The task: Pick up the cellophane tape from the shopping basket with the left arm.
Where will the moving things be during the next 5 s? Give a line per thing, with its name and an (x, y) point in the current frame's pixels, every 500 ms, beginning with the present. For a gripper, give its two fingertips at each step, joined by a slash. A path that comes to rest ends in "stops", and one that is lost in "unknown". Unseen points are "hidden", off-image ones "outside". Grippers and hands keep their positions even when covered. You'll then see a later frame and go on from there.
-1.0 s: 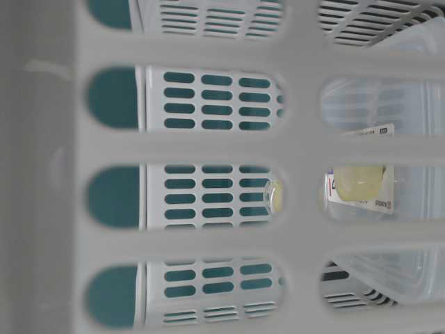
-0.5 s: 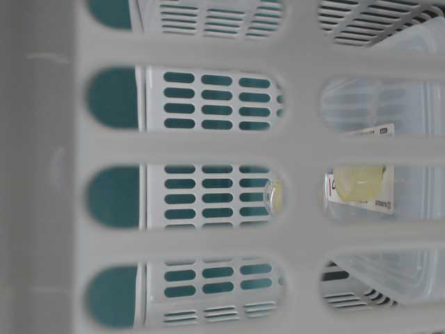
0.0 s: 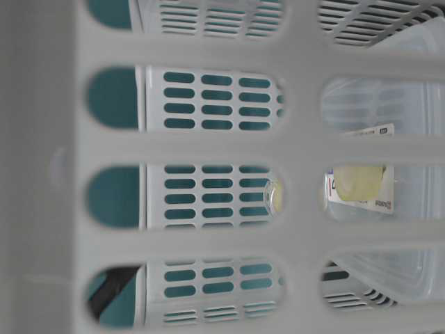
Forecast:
yellowish cellophane tape roll: (359, 175) (359, 175) (359, 175) (359, 175) (356, 166) hidden hidden hidden hidden hidden hidden
black robot gripper: (148, 256)/(132, 255) (224, 228)/(209, 222) (300, 201)/(285, 190) (376, 173)/(362, 158) (379, 168)/(368, 156) outside outside outside outside outside outside

